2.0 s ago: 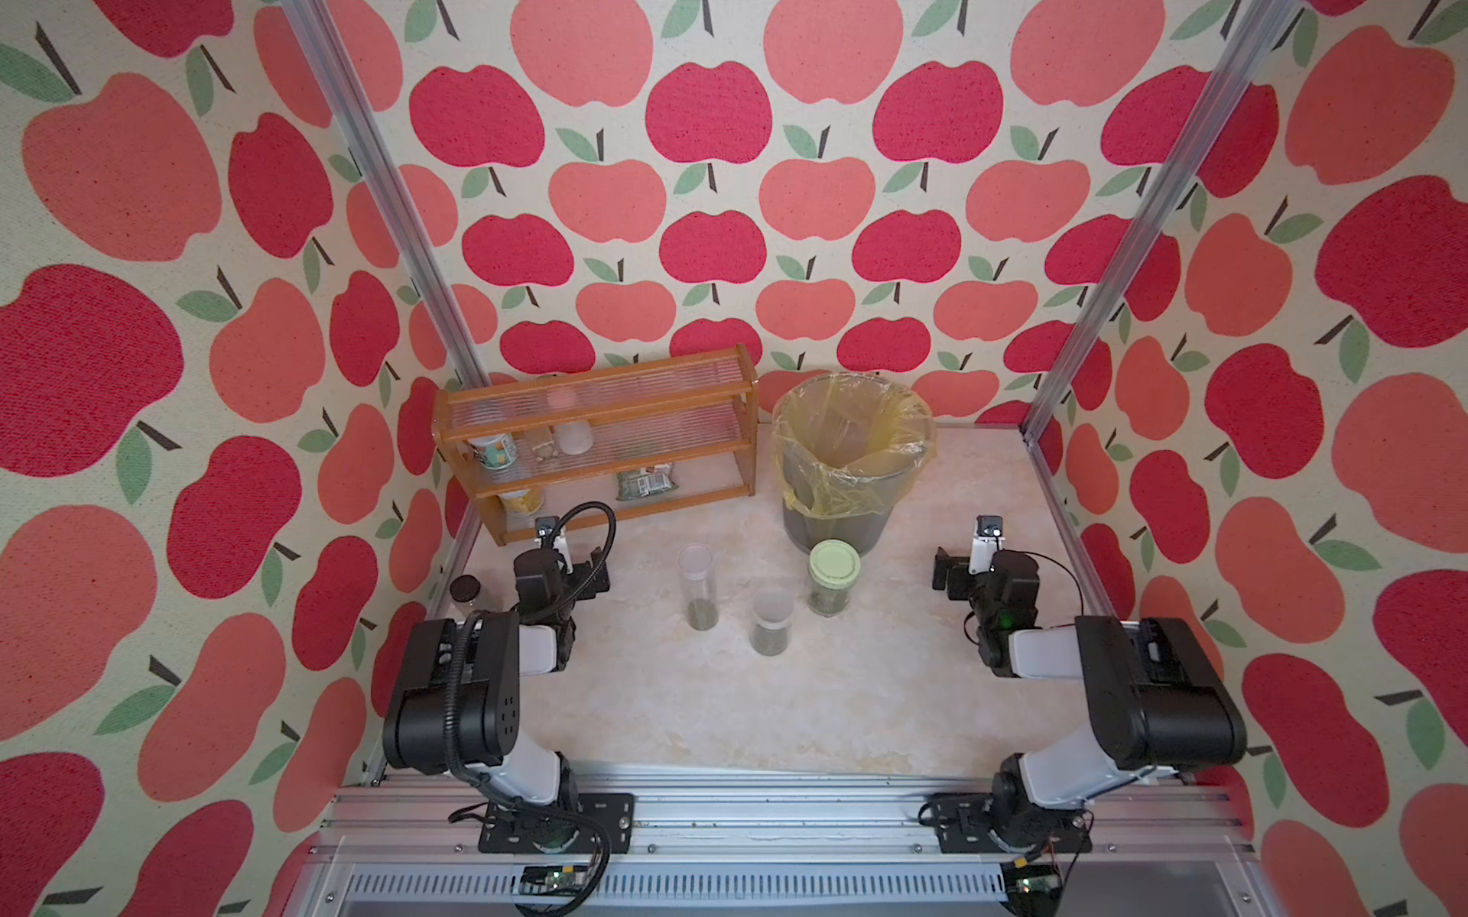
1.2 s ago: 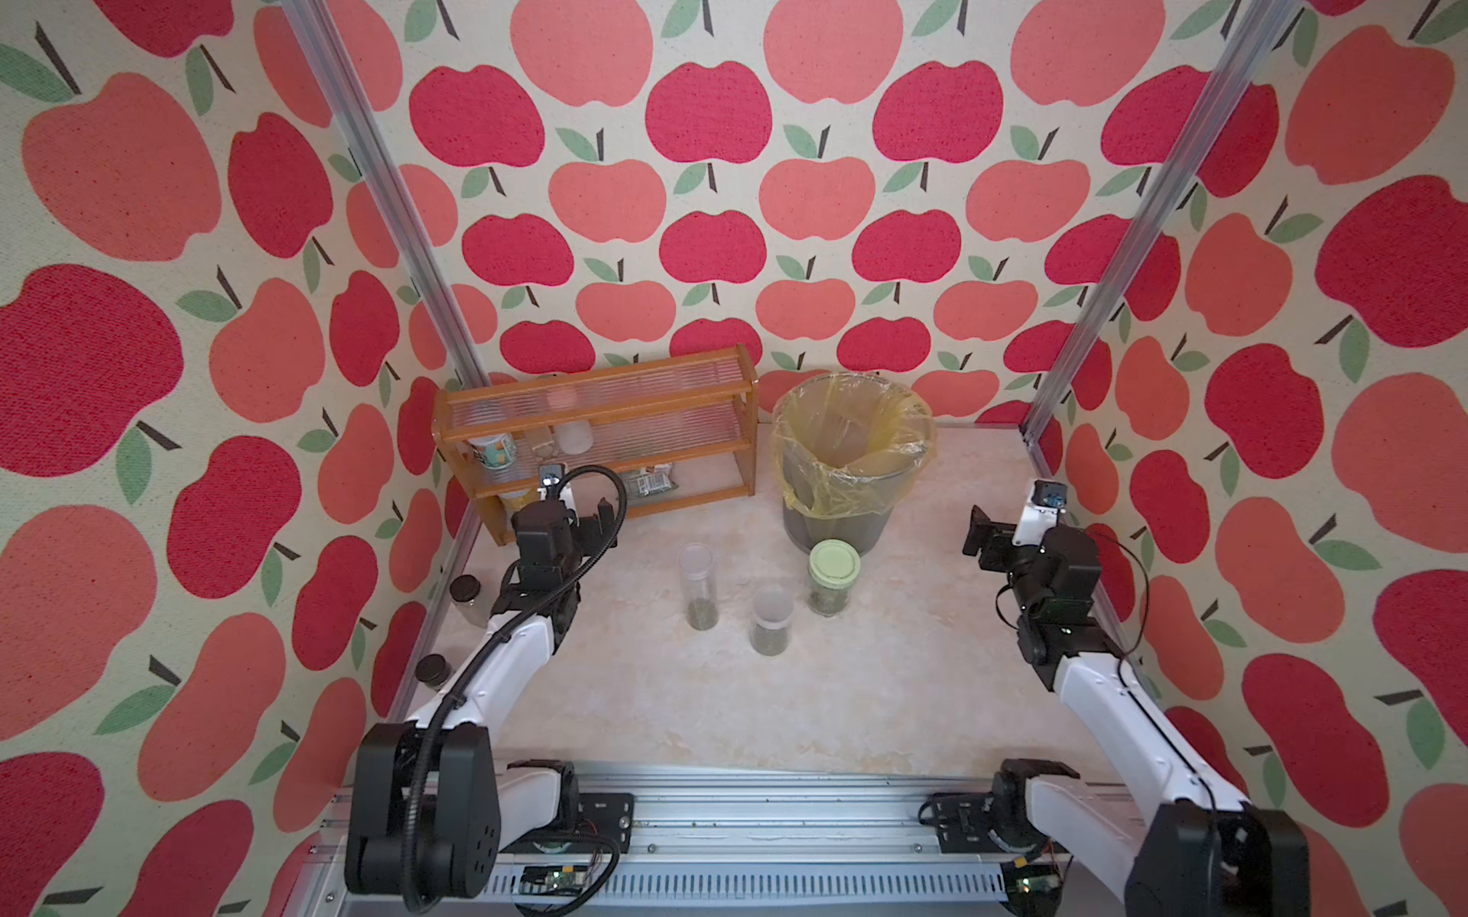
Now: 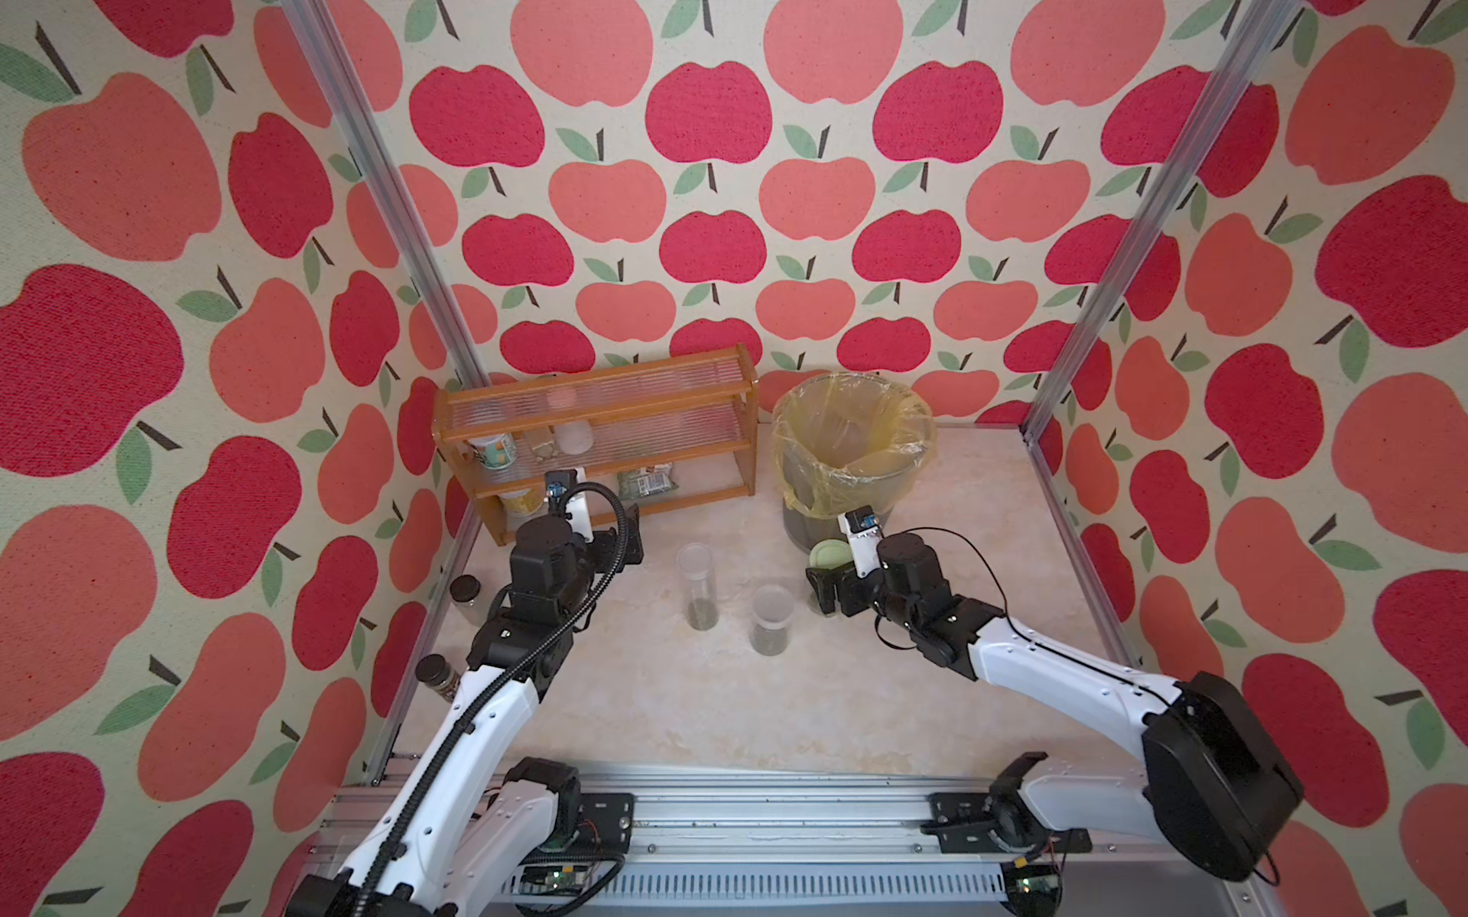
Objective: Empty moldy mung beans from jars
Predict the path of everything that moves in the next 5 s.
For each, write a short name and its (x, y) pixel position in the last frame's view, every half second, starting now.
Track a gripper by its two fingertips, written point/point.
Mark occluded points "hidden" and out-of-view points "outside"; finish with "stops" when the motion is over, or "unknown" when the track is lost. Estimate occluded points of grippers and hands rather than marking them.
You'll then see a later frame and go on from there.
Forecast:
clear jar with green lid: (830, 575) (832, 577) (834, 579) (845, 586) (848, 579) (840, 536) (832, 498) (825, 470) (824, 460) stops
robot's left gripper: (572, 510)/(635, 509) (576, 515)/(637, 511) (572, 516)/(634, 512) (565, 506)/(627, 500) (568, 504)/(629, 497) (596, 478)/(658, 486) (633, 478)/(690, 500) (684, 471)/(733, 506) (755, 465)/(795, 506) (784, 452)/(822, 497) (794, 448)/(830, 493)
robot's right gripper: (808, 572)/(857, 553) (804, 565)/(847, 551) (809, 566)/(853, 553) (826, 581)/(871, 568) (824, 566)/(870, 555) (819, 511)/(862, 506) (824, 467)/(860, 470) (822, 439)/(854, 444) (824, 427)/(850, 435) (831, 418)/(855, 427) (833, 416)/(857, 426)

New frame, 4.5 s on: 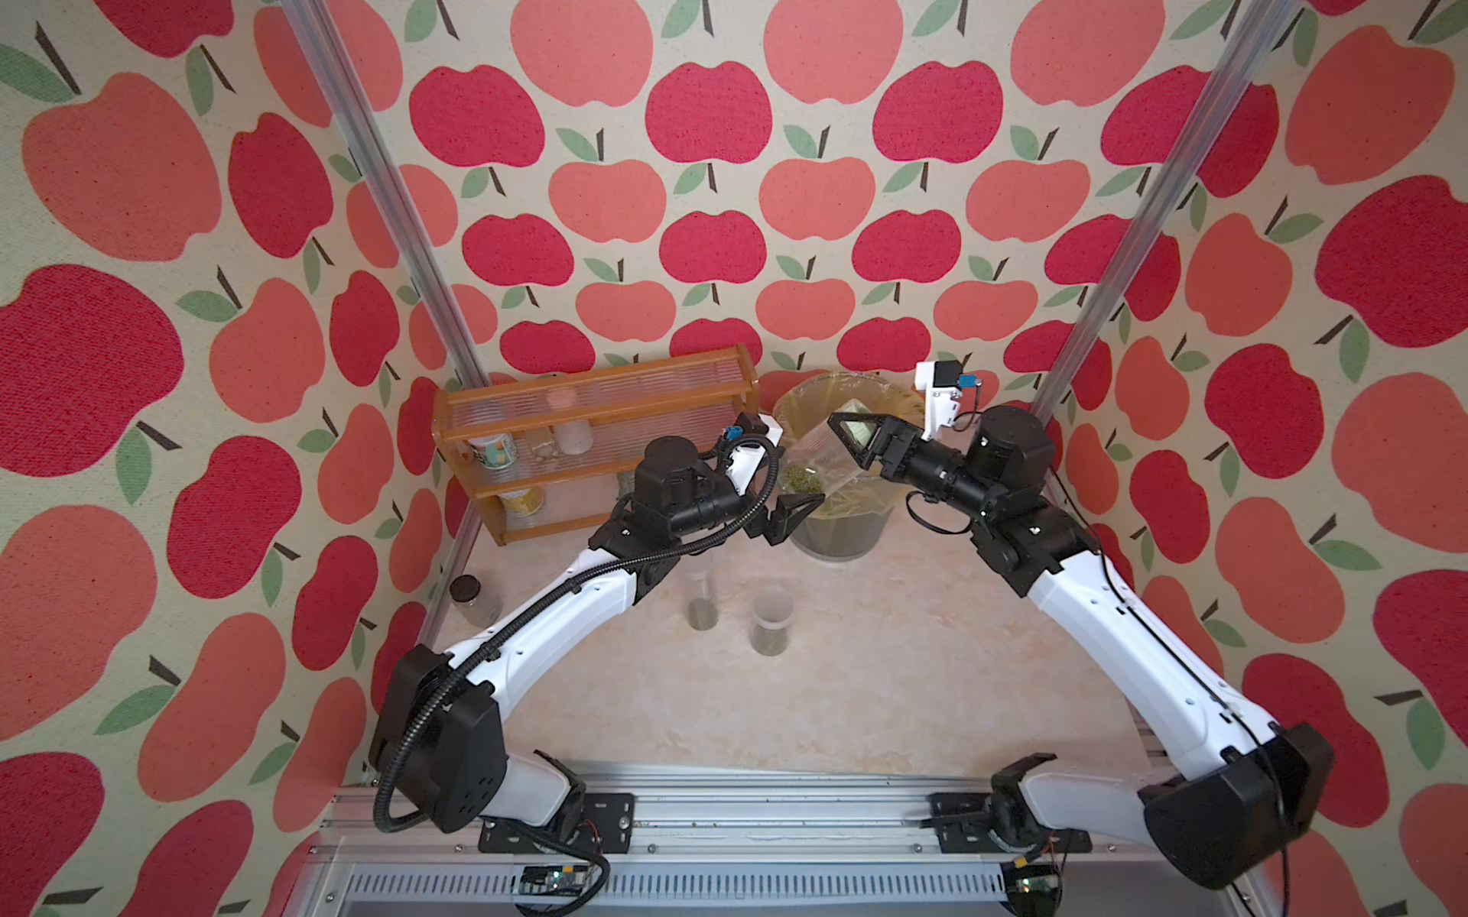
robot's left gripper: (784, 452)/(822, 497) (794, 448)/(830, 493) (800, 448)/(834, 493) (798, 449)/(833, 493) (796, 447)/(829, 486) (800, 440)/(833, 480) (799, 437)/(834, 475) (803, 436)/(837, 474) stops

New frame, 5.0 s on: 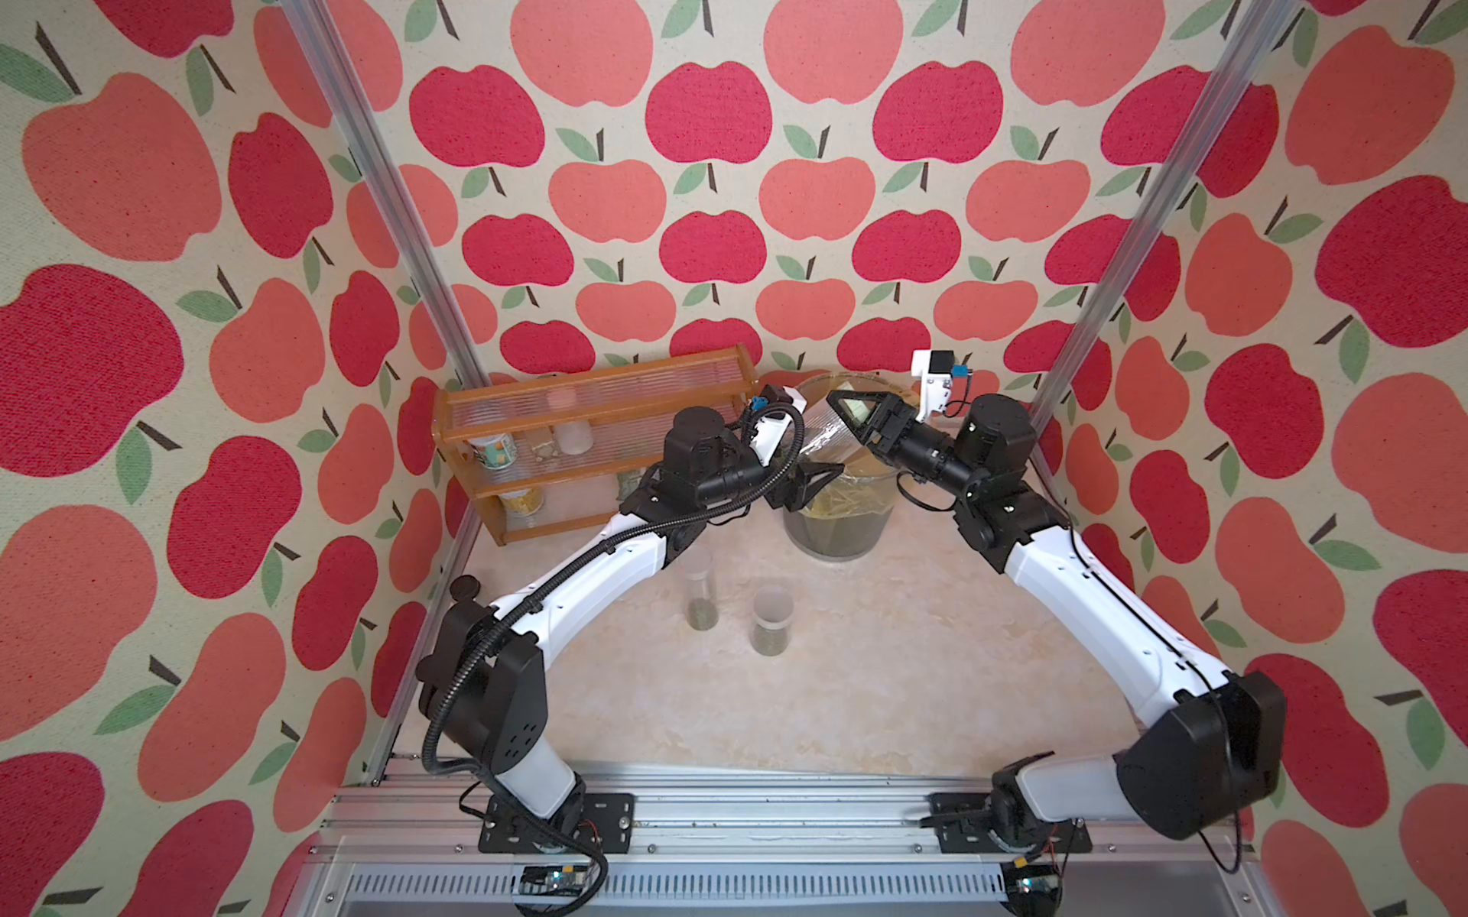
robot's left gripper: (811, 431)/(842, 467) (801, 433)/(833, 467) (800, 432)/(832, 465) (803, 433)/(834, 467) (797, 423)/(832, 457) (782, 415)/(821, 450) (789, 414)/(827, 449) stops
robot's right gripper: (828, 396)/(844, 413) (815, 396)/(831, 412) (814, 394)/(831, 411) (805, 398)/(825, 413) (820, 406)/(845, 417) (853, 412)/(887, 422) (861, 402)/(899, 415) (857, 390)/(892, 408) (845, 381)/(874, 403) (842, 370)/(864, 392) (845, 368)/(864, 388)

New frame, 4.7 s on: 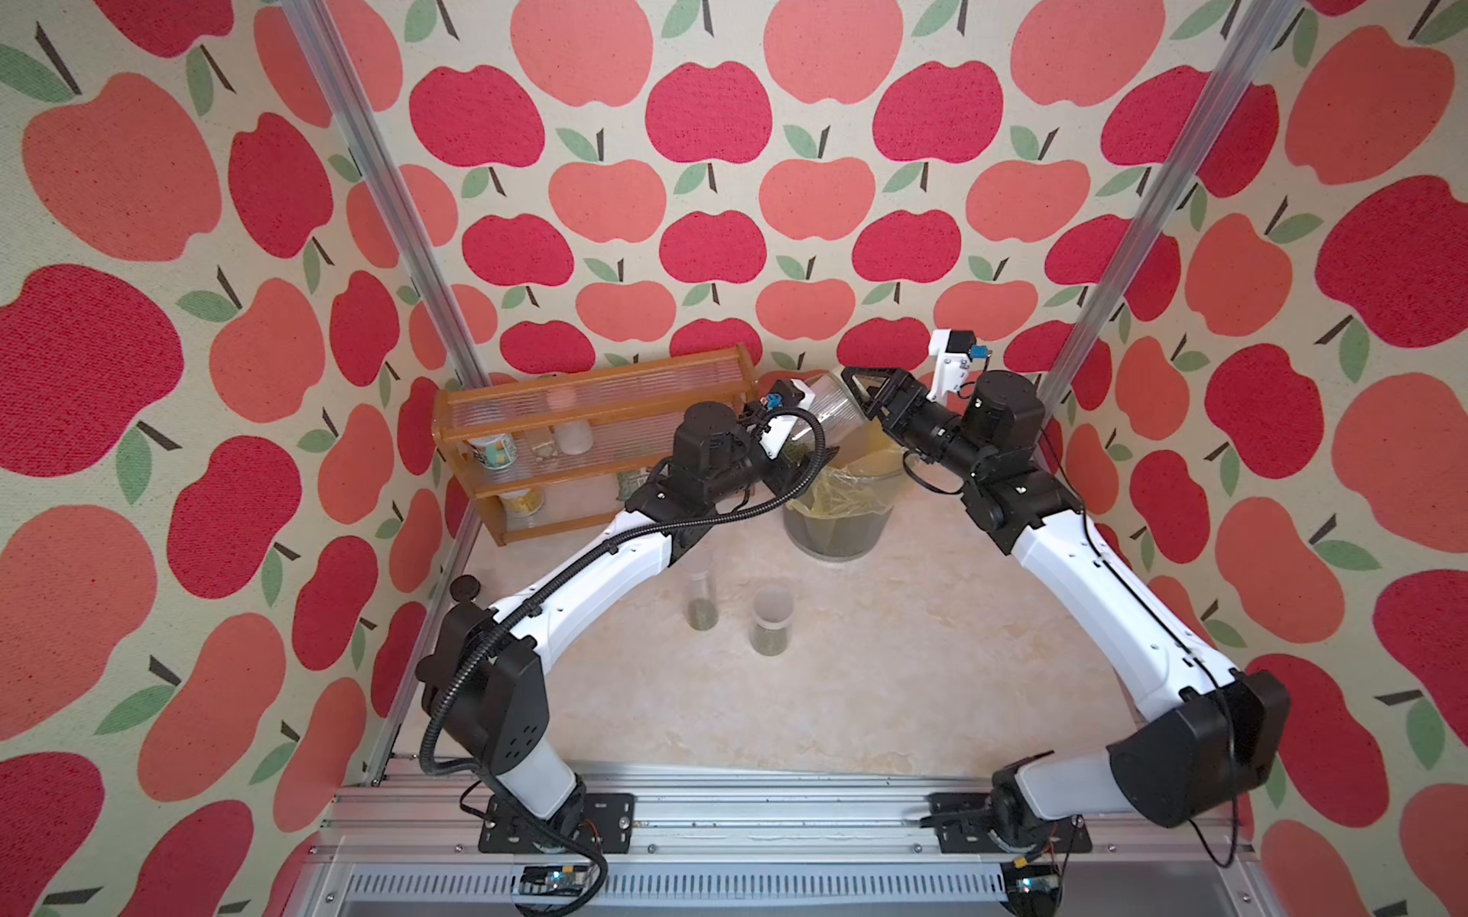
robot's left gripper: (799, 410)/(836, 448) (799, 410)/(837, 448) (798, 410)/(836, 448) (772, 400)/(811, 434) (791, 415)/(828, 454) (792, 417)/(830, 458) (789, 414)/(828, 455) (787, 420)/(824, 457) (790, 413)/(820, 437) (772, 402)/(808, 427) (806, 407)/(843, 454)

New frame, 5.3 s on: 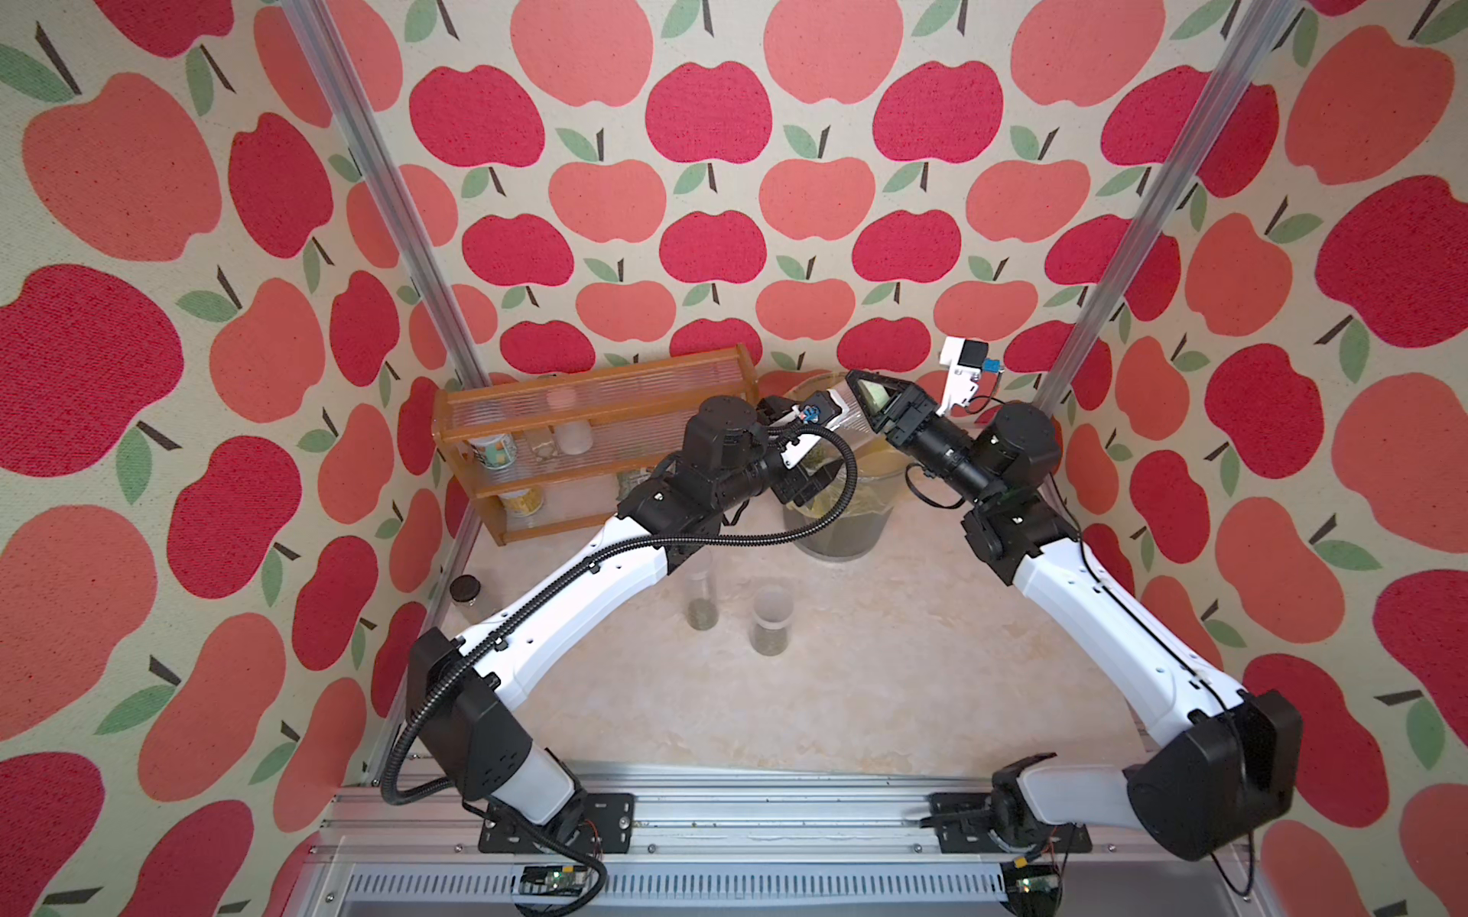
clear jar with green lid: (835, 426) (837, 424) (823, 415) (812, 413) (779, 384) (800, 399) (819, 413) stops
robot's left gripper: (808, 406)/(844, 455) (807, 405)/(844, 452) (796, 401)/(836, 445) (780, 404)/(820, 443) (755, 392)/(797, 417) (788, 406)/(828, 449) stops

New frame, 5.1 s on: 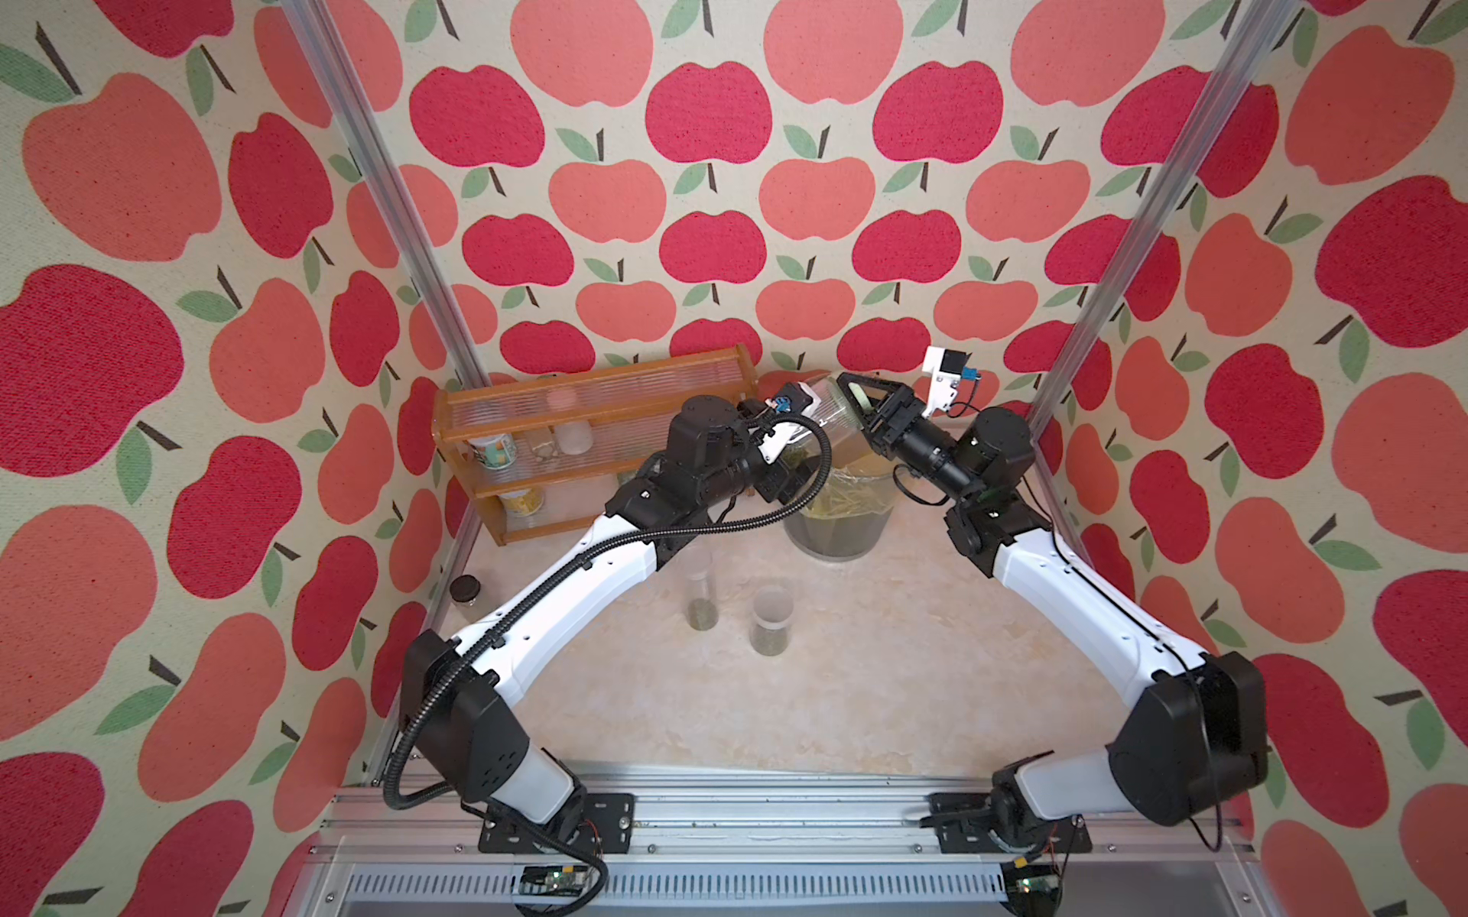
clear jar with green lid: (821, 422) (807, 417) (727, 355) (795, 386) (836, 417) (841, 423) (841, 422) (838, 421) (836, 420) (824, 417) (817, 417)
robot's left gripper: (784, 409)/(823, 451) (781, 419)/(815, 440) (718, 376)/(754, 371) (746, 377)/(786, 396) (808, 400)/(844, 450) (808, 403)/(844, 454) (807, 397)/(844, 447) (807, 397)/(844, 447) (804, 396)/(842, 445) (790, 405)/(830, 443) (788, 417)/(823, 439)
robot's right gripper: (842, 377)/(847, 396) (836, 375)/(840, 392) (850, 370)/(853, 378) (859, 366)/(873, 381) (855, 374)/(878, 396) (858, 377)/(867, 404) (865, 371)/(869, 397) (870, 368)/(871, 391) (867, 371)/(867, 391) (855, 372)/(854, 392) (846, 373)/(847, 391)

